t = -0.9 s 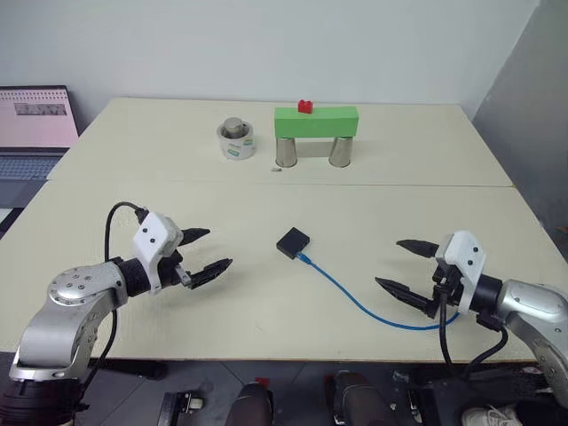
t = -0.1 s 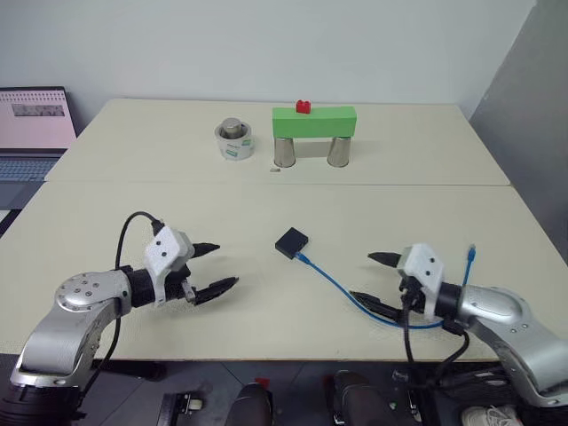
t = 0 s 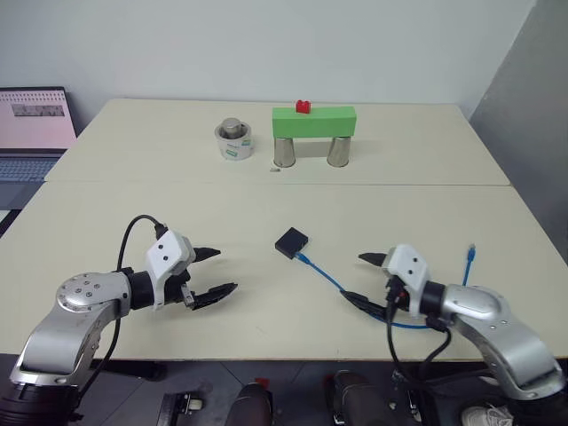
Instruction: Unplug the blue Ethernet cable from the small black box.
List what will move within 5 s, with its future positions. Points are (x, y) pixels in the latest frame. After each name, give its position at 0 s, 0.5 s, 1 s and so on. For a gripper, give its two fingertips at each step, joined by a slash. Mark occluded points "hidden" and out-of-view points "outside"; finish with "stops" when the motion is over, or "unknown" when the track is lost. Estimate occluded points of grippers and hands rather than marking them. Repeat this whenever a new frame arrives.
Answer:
small black box: (292, 242) (294, 241) (295, 241) (281, 238) (281, 235) (283, 240) (288, 244) (293, 251) (294, 253) stops
blue Ethernet cable: (394, 296) (395, 296) (396, 295) (400, 277) (403, 272) (405, 274) (408, 276) (411, 281) stops
left gripper: (221, 252)/(238, 285) (228, 247)/(245, 278) (236, 242)/(252, 271) (263, 237)/(272, 256) (275, 237)/(280, 246) (280, 244)/(283, 251) (287, 247)/(288, 253) (291, 253)/(291, 261) (292, 255)/(292, 263) stops
right gripper: (358, 256)/(339, 290) (339, 255)/(327, 275) (320, 253)/(314, 260) (309, 242)/(309, 248) (311, 235)/(312, 243) (311, 238)/(313, 249) (318, 230)/(312, 260) (315, 242)/(308, 267) (312, 250)/(306, 273) (311, 251)/(304, 274) (311, 260)/(307, 273)

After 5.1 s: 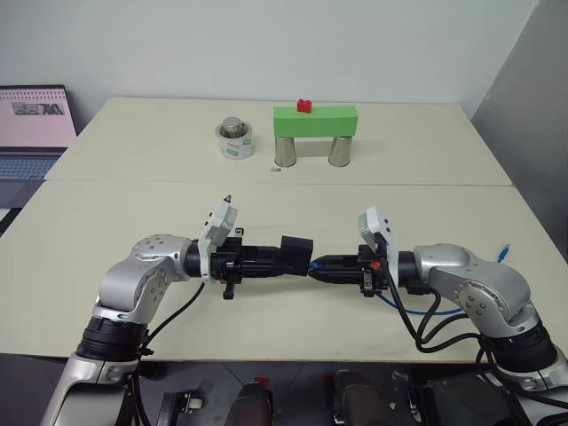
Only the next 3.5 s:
small black box: (296, 256) (297, 256) (282, 265) (270, 248) (263, 227) (206, 201) (195, 209) (195, 209)
blue Ethernet cable: (413, 285) (414, 286) (418, 290) (441, 279) (461, 268) (467, 269) (461, 265) (461, 265)
left gripper: (295, 256)/(295, 265) (296, 258)/(296, 266) (281, 264)/(280, 273) (269, 248)/(270, 256) (262, 229)/(264, 234) (206, 201)/(212, 203) (194, 205)/(207, 209) (182, 236)/(209, 248)
right gripper: (311, 262)/(308, 273) (312, 264)/(310, 272) (325, 268)/(323, 274) (354, 237)/(345, 252) (378, 203)/(359, 228) (312, 218)/(297, 250) (311, 221)/(297, 253) (333, 223)/(316, 252)

